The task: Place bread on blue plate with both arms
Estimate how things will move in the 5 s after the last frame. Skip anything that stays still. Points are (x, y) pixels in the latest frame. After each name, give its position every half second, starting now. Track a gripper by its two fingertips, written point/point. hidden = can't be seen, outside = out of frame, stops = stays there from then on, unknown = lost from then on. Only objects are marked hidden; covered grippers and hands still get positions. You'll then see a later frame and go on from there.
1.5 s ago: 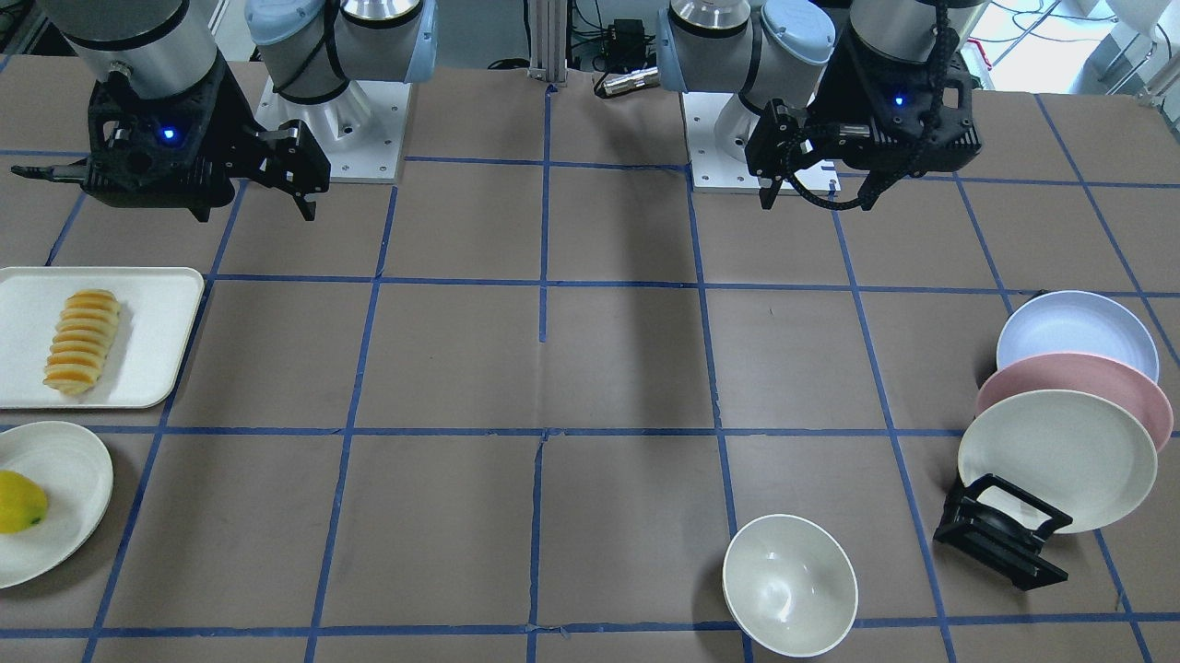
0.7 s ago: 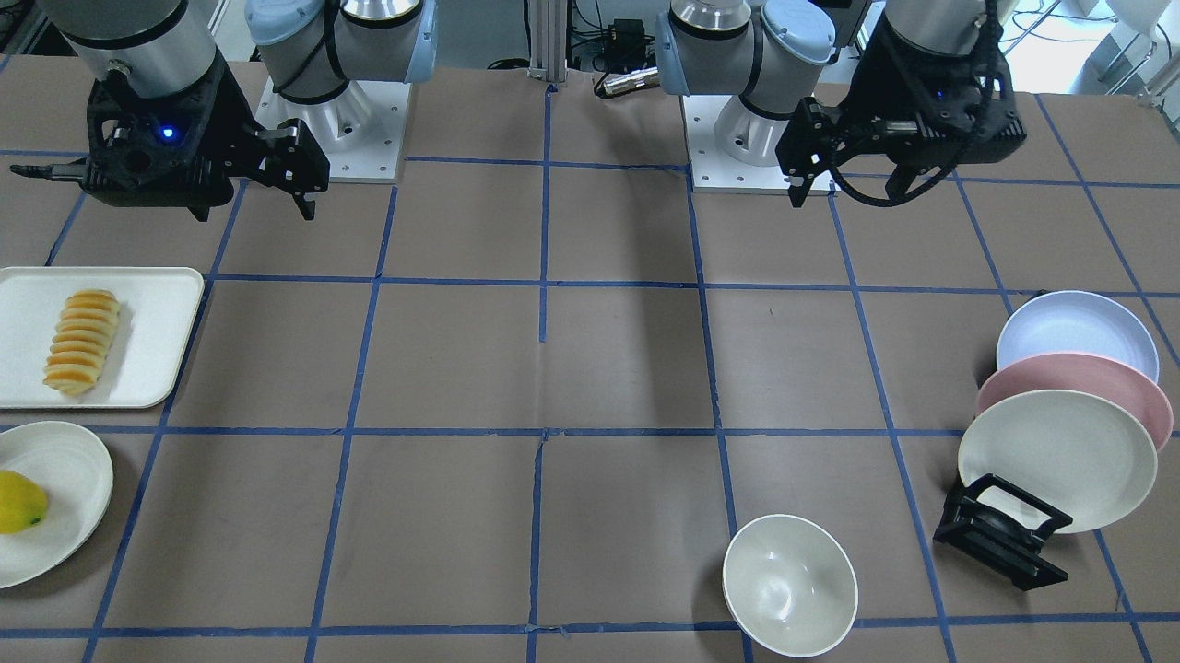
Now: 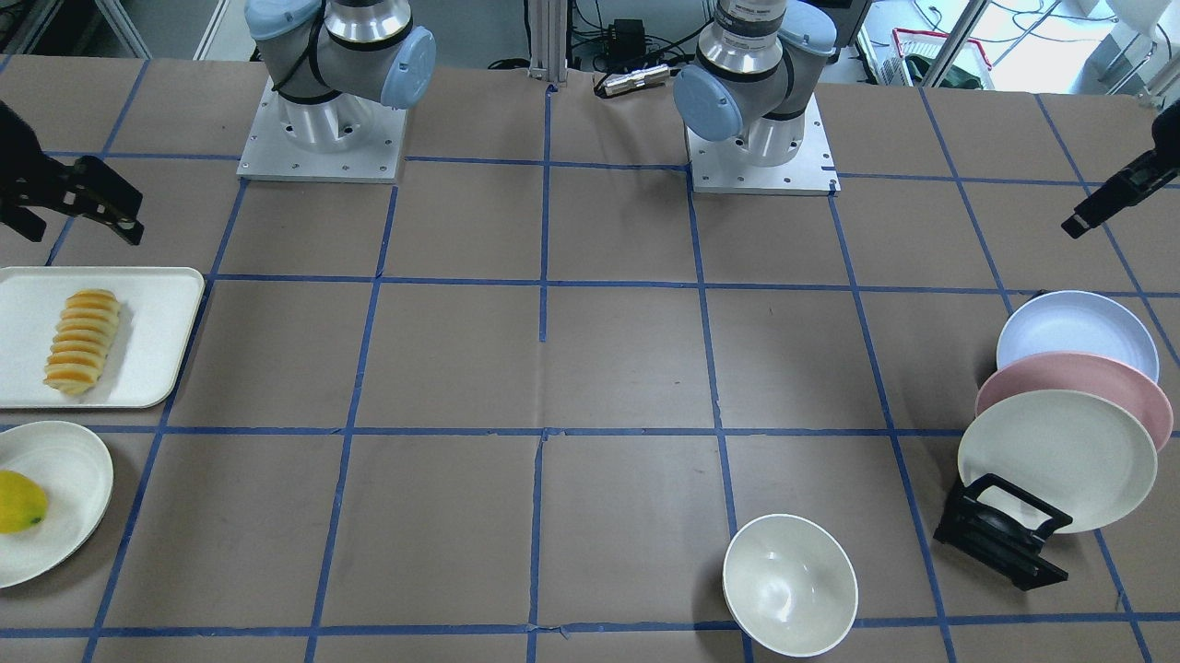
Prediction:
ridged yellow bread loaf: (81, 343) (81, 343) (81, 343) (81, 343) (81, 343) (81, 343) (74, 341) (80, 334) (97, 323) (113, 312) (131, 309)
blue plate: (1077, 346) (1077, 346) (1077, 346) (1077, 346) (1077, 346) (1077, 346) (1077, 346) (1075, 327) (1072, 297) (1069, 267) (957, 280)
robot's left gripper: (1121, 197)/(1068, 231) (1152, 215)/(1106, 255) (1141, 272)/(1110, 308) (1154, 268)/(1120, 306) (1138, 287)/(1110, 319) (1121, 305)/(1107, 323) (1117, 317)/(1116, 317) (1129, 311)/(1129, 311) (1142, 285)/(1142, 285) (1126, 213)/(1126, 213) (988, 221)/(988, 221)
robot's right gripper: (139, 240)/(48, 236) (66, 265)/outside (100, 294)/(24, 293) (90, 325)/(20, 325) (107, 337)/(42, 333) (113, 336)/(50, 331) (92, 334)/(70, 331) (62, 320)/(49, 318) (65, 309)/(57, 308) (123, 298)/(113, 297) (148, 299)/(138, 298)

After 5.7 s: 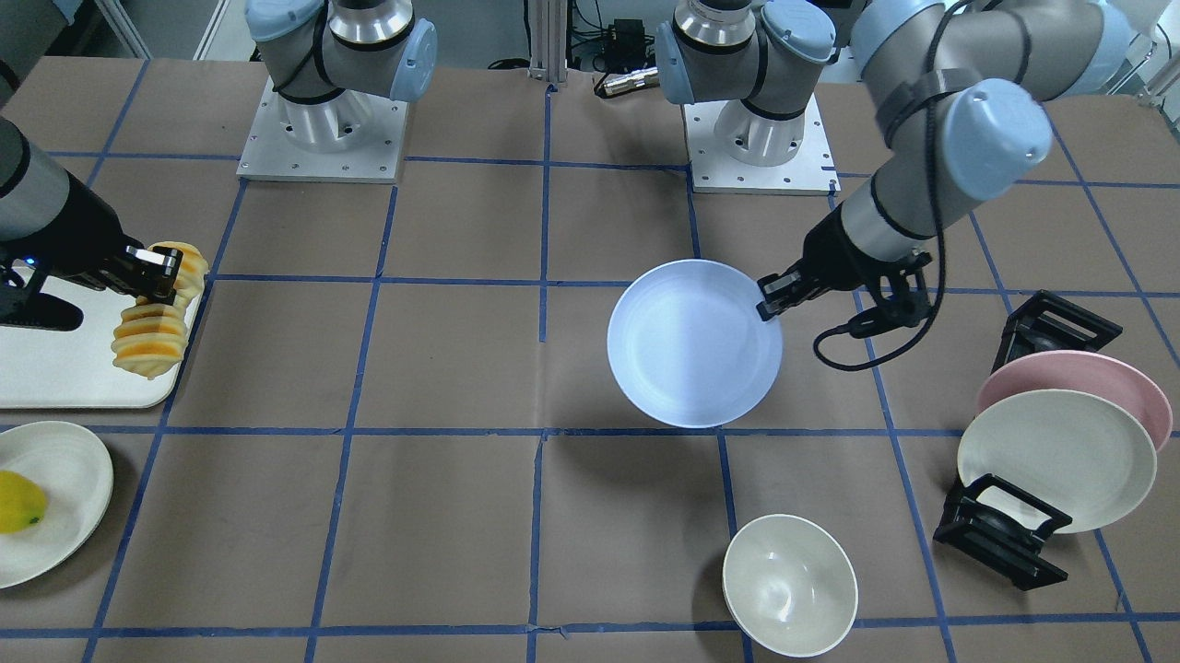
ridged yellow bread loaf: (159, 311) (211, 318) (264, 325) (331, 340) (413, 366) (494, 390) (523, 396) (544, 401) (550, 405) stops
blue plate: (695, 343) (635, 371) (575, 399) (546, 413) stops
robot's left gripper: (765, 312)/(765, 312) (658, 367)/(658, 367) (609, 379)/(609, 379) (692, 370)/(638, 382) (818, 277)/(738, 281) (850, 217)/(760, 210) (858, 216)/(768, 208) stops
robot's right gripper: (171, 301)/(161, 300) (234, 302)/(225, 301) (284, 306)/(275, 305) (322, 323)/(313, 322) (412, 351)/(403, 349) (498, 377)/(489, 376) (538, 387)/(530, 386) (547, 395)/(540, 394) (555, 401)/(546, 399) (569, 397)/(542, 393) (595, 390)/(530, 381)

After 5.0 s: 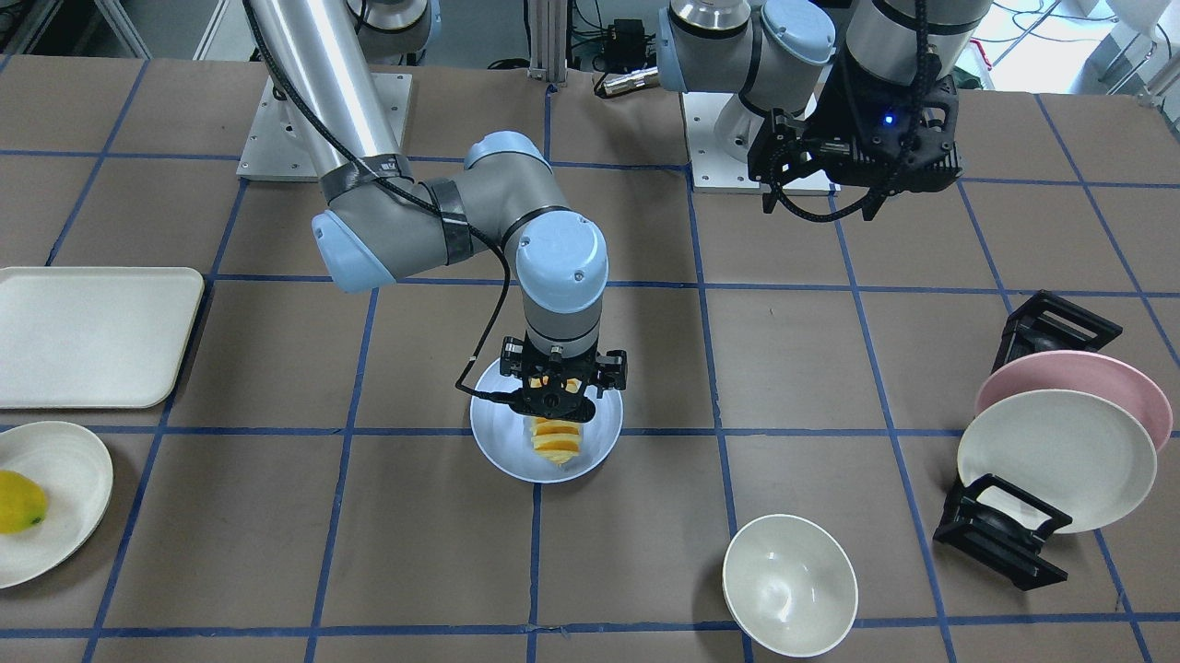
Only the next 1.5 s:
robot's right gripper: (595, 390)/(531, 382) (535, 371)/(462, 363) (359, 341)/(274, 332) (294, 283)/(202, 272)

